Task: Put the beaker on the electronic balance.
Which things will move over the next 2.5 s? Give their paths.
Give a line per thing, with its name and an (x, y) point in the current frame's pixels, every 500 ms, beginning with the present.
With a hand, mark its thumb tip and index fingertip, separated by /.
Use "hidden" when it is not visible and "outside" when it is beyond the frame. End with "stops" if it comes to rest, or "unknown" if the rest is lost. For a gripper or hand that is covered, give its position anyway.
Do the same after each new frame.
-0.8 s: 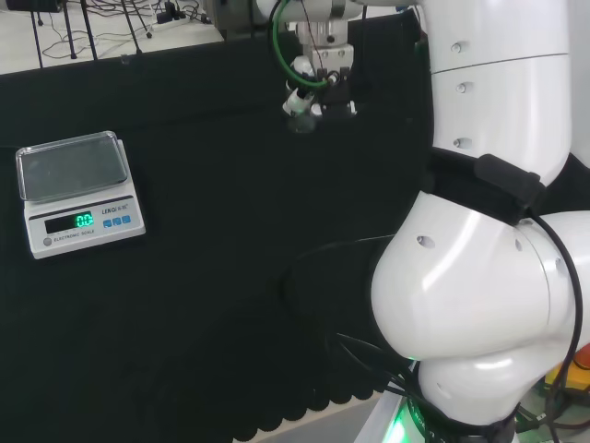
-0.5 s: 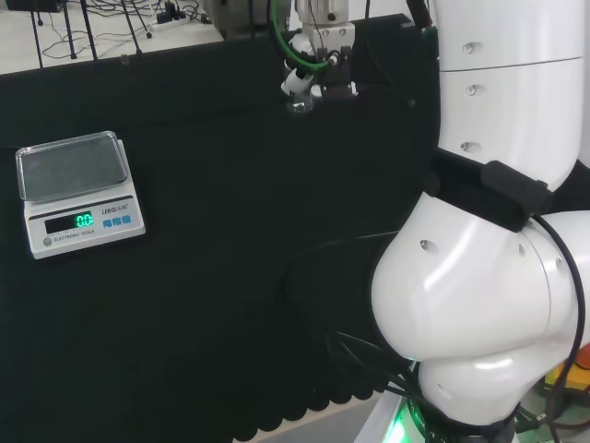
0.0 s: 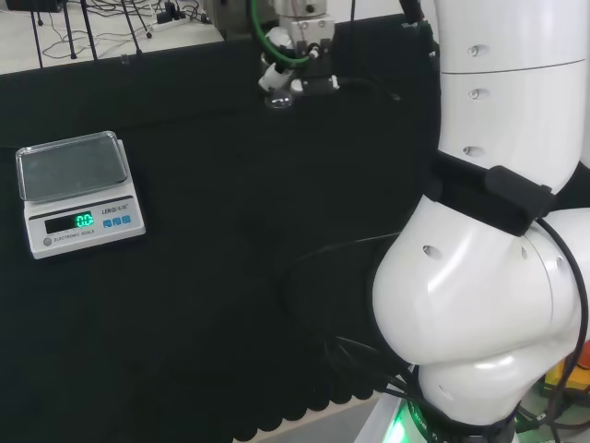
clear glass beaker: (277, 81) (219, 85) (143, 92) (78, 125) (69, 148) (73, 155)
white robot hand: (264, 90)/(279, 66) (208, 96)/(221, 70) (133, 104)/(144, 78) (64, 138)/(77, 109) (54, 160)/(67, 129) (59, 165)/(72, 134)

